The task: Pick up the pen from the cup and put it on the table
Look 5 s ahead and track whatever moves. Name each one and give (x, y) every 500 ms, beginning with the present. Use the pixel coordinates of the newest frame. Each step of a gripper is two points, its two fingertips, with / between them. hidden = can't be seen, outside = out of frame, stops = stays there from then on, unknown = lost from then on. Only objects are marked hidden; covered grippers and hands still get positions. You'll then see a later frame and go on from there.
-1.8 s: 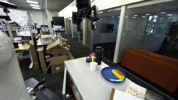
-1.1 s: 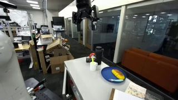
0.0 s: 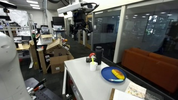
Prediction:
gripper: (89, 40)/(77, 40) (84, 43)/(76, 42) (84, 46)/(80, 44) (87, 51)/(85, 48) (89, 54)/(91, 52) (90, 54)/(94, 52) (90, 53)/(94, 51) (89, 55)/(94, 53) (91, 59)/(95, 58) (92, 60)/(97, 58) (93, 60)/(98, 59)

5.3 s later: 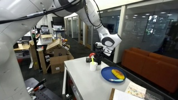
gripper: (94, 60)/(99, 60) (94, 60)/(99, 59) (94, 60)/(99, 59) (94, 60)/(99, 59) (93, 60)/(99, 60) (92, 60)/(98, 60) (91, 60)/(97, 60) (89, 60)/(95, 60) (89, 61)/(92, 61) (90, 61)/(90, 61) (91, 60)/(92, 60)

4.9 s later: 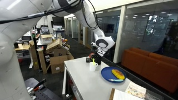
yellow highlighter pen: (94, 63) (98, 58) (100, 55) (105, 54) (111, 60) (116, 68) (112, 71) (107, 73) (101, 75) (101, 79) (99, 82)
gripper: (91, 60)/(91, 60) (95, 55)/(95, 55) (96, 52)/(97, 52) (99, 53)/(100, 52) (106, 59)/(106, 59) (109, 70)/(108, 69) (103, 74)/(103, 73) (97, 76)/(97, 75) (94, 76)/(94, 75) (93, 79)/(93, 78) (94, 80)/(94, 77)

